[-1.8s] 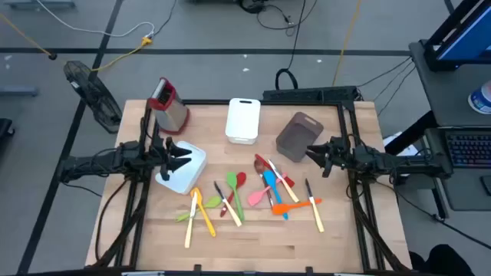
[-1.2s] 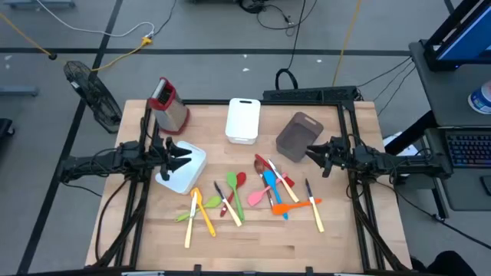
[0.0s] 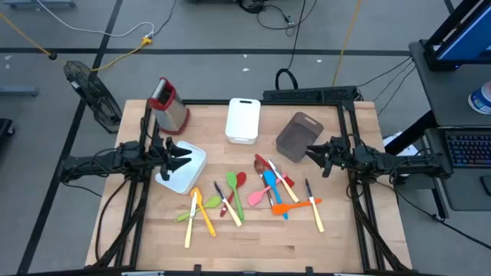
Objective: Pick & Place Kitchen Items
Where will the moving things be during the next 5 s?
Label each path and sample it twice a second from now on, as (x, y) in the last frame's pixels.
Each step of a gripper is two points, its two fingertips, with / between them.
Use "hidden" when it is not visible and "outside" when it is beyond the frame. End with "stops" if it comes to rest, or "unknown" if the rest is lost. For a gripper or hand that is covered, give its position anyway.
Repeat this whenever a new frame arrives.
robot's left gripper: (192, 153)/(191, 160) (192, 153)/(192, 160) (192, 153)/(191, 160) (192, 152)/(192, 160) (191, 145)/(191, 152) (189, 142)/(190, 148) stops
robot's right gripper: (306, 152)/(307, 147) (305, 164)/(305, 159) (306, 166)/(305, 161) (309, 143)/(311, 138) (308, 143)/(310, 139) (303, 142)/(306, 135) (311, 172)/(315, 166) (315, 188)/(322, 179) (312, 202)/(323, 193) (312, 214)/(324, 207) (312, 222)/(324, 217)

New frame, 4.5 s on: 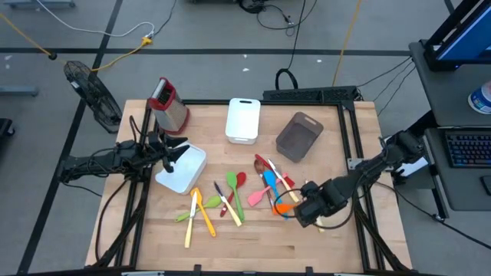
cream-handled knife: (315, 205) (314, 206) (313, 206) (313, 206) (310, 205) (293, 193) (274, 177) (263, 164) (258, 159) (256, 159) (254, 159)
robot's left gripper: (188, 139)/(190, 146) (188, 139)/(190, 146) (188, 139)/(190, 146) (188, 140)/(190, 147) (189, 142)/(190, 149) (190, 143)/(190, 148) (189, 143)/(189, 147) (189, 141)/(185, 144) (206, 147)/(204, 152) (233, 158)/(232, 164) (252, 168)/(250, 174)
robot's right gripper: (312, 214)/(324, 207) (312, 222)/(324, 217) (316, 222)/(326, 219) (321, 227)/(325, 226) (316, 224)/(319, 223) (292, 209)/(294, 209) (271, 196)/(271, 195) (262, 183)/(262, 181) (247, 179)/(247, 178) (249, 182)/(248, 181) (251, 184)/(249, 182)

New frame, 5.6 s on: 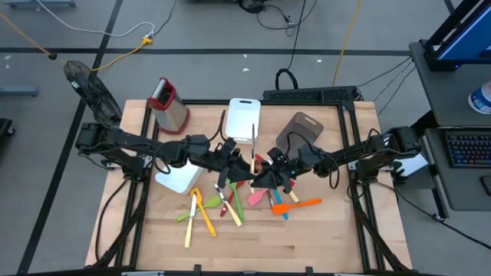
cream-handled knife: (253, 159) (252, 159) (253, 153) (232, 129) (200, 149) (174, 168) (177, 173) (180, 170) stops
robot's left gripper: (258, 172)/(256, 177) (257, 175)/(256, 177) (257, 164)/(257, 166) (235, 142)/(236, 144) (187, 159)/(189, 160) (165, 181)/(167, 182) (170, 189)/(172, 189) (173, 184)/(175, 185) (174, 182)/(176, 182) (171, 181)/(177, 182) (162, 180)/(169, 182)
robot's right gripper: (251, 183)/(249, 182) (251, 184)/(249, 183) (253, 197)/(250, 193) (254, 203)/(252, 197) (248, 182)/(246, 172) (246, 165)/(246, 155) (253, 149)/(254, 137) (261, 144)/(263, 133) stops

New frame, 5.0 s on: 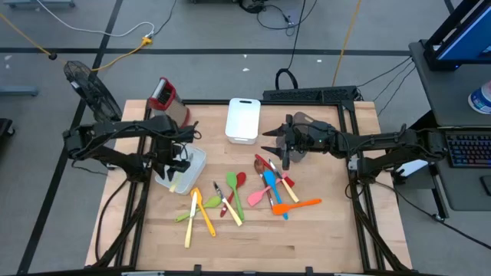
robot's left gripper: (162, 180)/(169, 182) (163, 170)/(169, 171) (192, 125)/(196, 128) (193, 115)/(197, 119) stops
robot's right gripper: (261, 146)/(263, 134) (263, 150)/(264, 139) (278, 169)/(279, 159) (294, 197)/(294, 189) (291, 198)/(293, 190) (292, 200)/(295, 191) (288, 199)/(294, 192) (287, 195)/(294, 189) (290, 197)/(298, 192) (295, 195)/(299, 192) (294, 194)/(296, 192)

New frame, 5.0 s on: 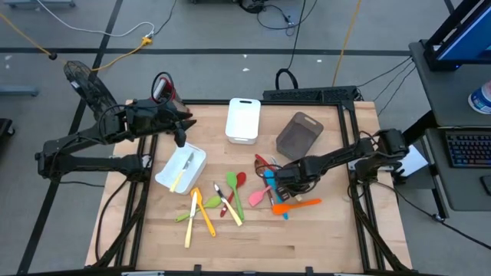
cream-handled knife: (286, 178) (271, 163) (260, 149) (256, 136) (257, 131) (256, 130) (254, 129) (250, 126) (246, 123) (227, 121) (201, 139)
robot's left gripper: (193, 114)/(197, 120) (196, 117)/(199, 122) (207, 122)/(207, 127) (240, 128)/(239, 131) (255, 132)/(253, 137) (258, 134)/(258, 140) (262, 138)/(262, 144) (260, 141)/(260, 142) (256, 136)/(257, 137) (232, 130)/(233, 131) (200, 152)/(202, 152)
robot's right gripper: (294, 194)/(296, 192) (279, 186)/(281, 185) (259, 167)/(260, 165) (255, 155)/(256, 154) (256, 149)/(256, 148) (254, 148)/(254, 147) (252, 148)/(252, 147) (252, 148)/(252, 147) (255, 161)/(256, 158) (262, 167)/(263, 162) (259, 156)/(260, 149)

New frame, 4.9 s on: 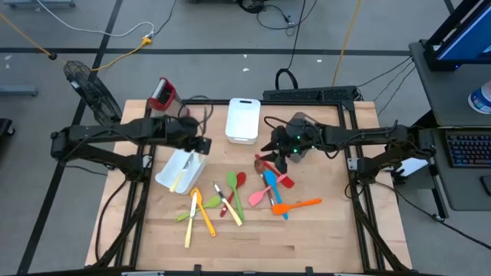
cream-handled knife: (203, 135) (191, 155) (180, 170) (177, 169) (175, 166) (173, 166) (175, 166) stops
robot's left gripper: (206, 146)/(208, 147) (179, 173)/(181, 173) (173, 184)/(176, 185) (167, 178)/(169, 179) (164, 178)/(168, 179) (164, 177)/(167, 179) (163, 175)/(167, 178) (159, 175)/(169, 180) (166, 170)/(178, 173) (189, 172)/(197, 177) (189, 206)/(198, 212)

